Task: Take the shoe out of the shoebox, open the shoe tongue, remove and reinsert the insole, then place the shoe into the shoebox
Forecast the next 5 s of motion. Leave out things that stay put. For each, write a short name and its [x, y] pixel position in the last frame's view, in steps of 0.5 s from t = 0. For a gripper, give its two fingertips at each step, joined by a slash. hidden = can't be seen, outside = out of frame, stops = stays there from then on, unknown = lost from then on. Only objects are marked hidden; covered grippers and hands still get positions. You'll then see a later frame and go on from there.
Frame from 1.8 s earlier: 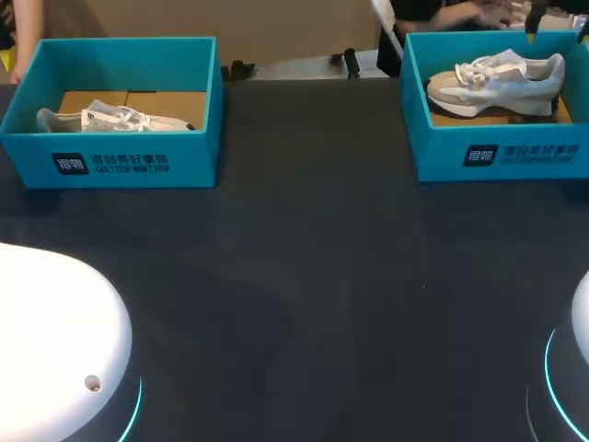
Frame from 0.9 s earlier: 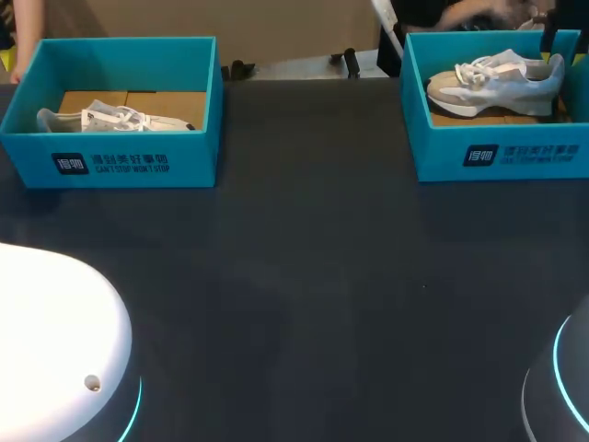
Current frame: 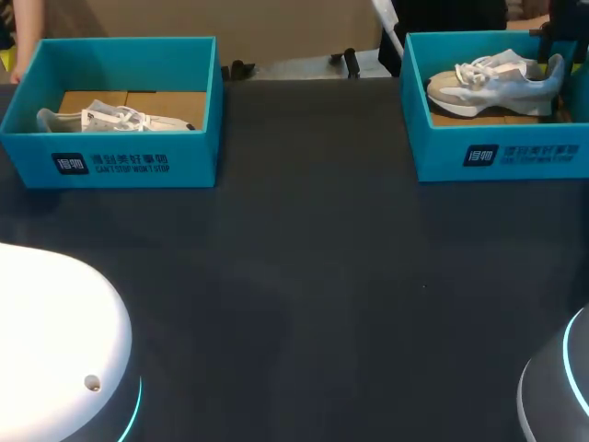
white and beige sneaker: [498, 87] [498, 87] [499, 86] [504, 77] [512, 55] [512, 36] [511, 18] [504, 24] [495, 36] [486, 47] [464, 76]
robot's right gripper: [546, 75]/[568, 74] [545, 87]/[568, 85] [557, 90]/[563, 90] [567, 84]/[574, 83] [577, 58]/[584, 57] [587, 33]/outside [587, 17]/outside [587, 15]/outside [577, 25]/[585, 24] [567, 50]/[576, 49] [554, 78]/[563, 78]

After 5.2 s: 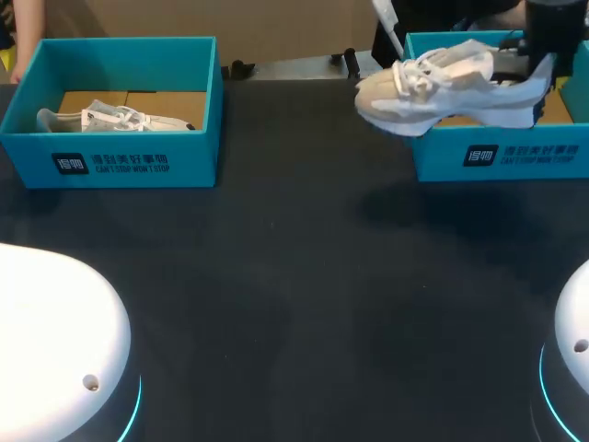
white and beige sneaker: [453, 89] [424, 119] [417, 129] [410, 139] [370, 167] [330, 195] [312, 210] [306, 231] [299, 263] [294, 278] [292, 279]
robot's right gripper: [543, 89]/[552, 88] [519, 113]/[529, 111] [507, 121]/[516, 119] [507, 132]/[516, 130] [465, 164]/[475, 163] [423, 204]/[433, 203] [417, 206]/[426, 205] [397, 232]/[406, 231] [388, 263]/[396, 262] [380, 278]/[388, 277] [375, 280]/[384, 280]

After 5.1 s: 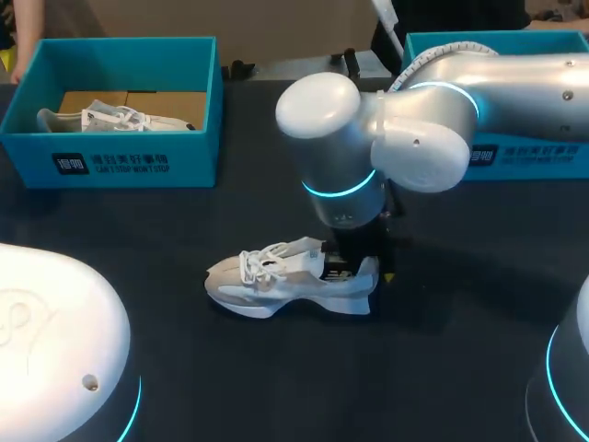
robot's right gripper: [370, 280]/[385, 280] [347, 273]/[395, 267] [345, 252]/[394, 232] [335, 254]/[370, 215] [336, 258]/[358, 215] [360, 276]/[372, 229] [388, 288]/[390, 240] [398, 294]/[401, 249] [396, 289]/[399, 247] [401, 283]/[399, 237] [399, 282]/[397, 237]

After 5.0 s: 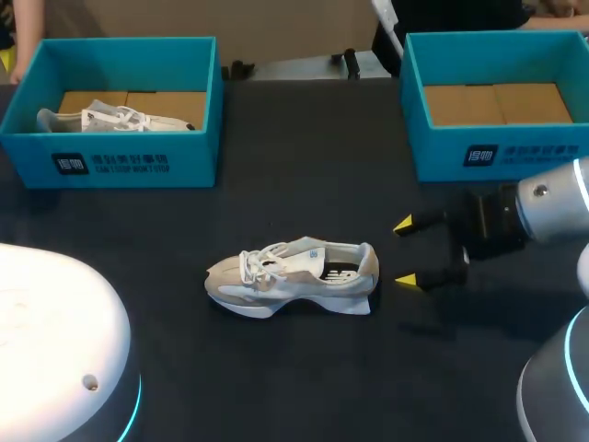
robot's left gripper: [5, 69]/outside [5, 69]/outside [5, 69]/outside [5, 69]/outside [5, 69]/outside [5, 69]/outside [5, 69]/outside [5, 69]/outside [5, 69]/outside [5, 69]/outside [33, 54]/outside
robot's right gripper: [399, 282]/[397, 237] [403, 285]/[400, 240] [408, 292]/[403, 247] [398, 293]/[396, 249] [383, 297]/[385, 254] [367, 297]/[371, 256] [351, 302]/[354, 260] [339, 303]/[341, 263] stops

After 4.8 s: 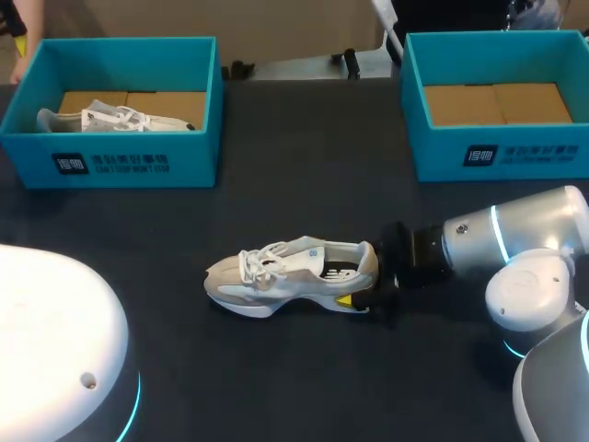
robot's left gripper: [21, 56]/outside [62, 63]/[15, 84] [68, 65]/[29, 93] [87, 70]/[67, 102] [115, 80]/[123, 111] [144, 107]/[178, 129] [181, 130]/[221, 152] [204, 142]/[244, 166] [204, 142]/[244, 166] [187, 145]/[234, 161] [197, 173]/[249, 187]

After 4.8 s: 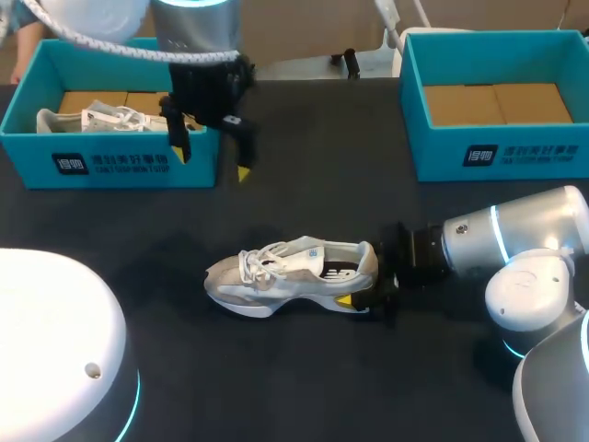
robot's left gripper: [189, 160]/[239, 175] [212, 191]/[264, 204] [234, 218]/[287, 230] [264, 231]/[316, 240] [280, 243]/[331, 250] [290, 249]/[340, 257] [292, 259]/[340, 267] [280, 265]/[327, 273] [268, 262]/[315, 271] [273, 257]/[301, 262] [277, 258]/[279, 259]

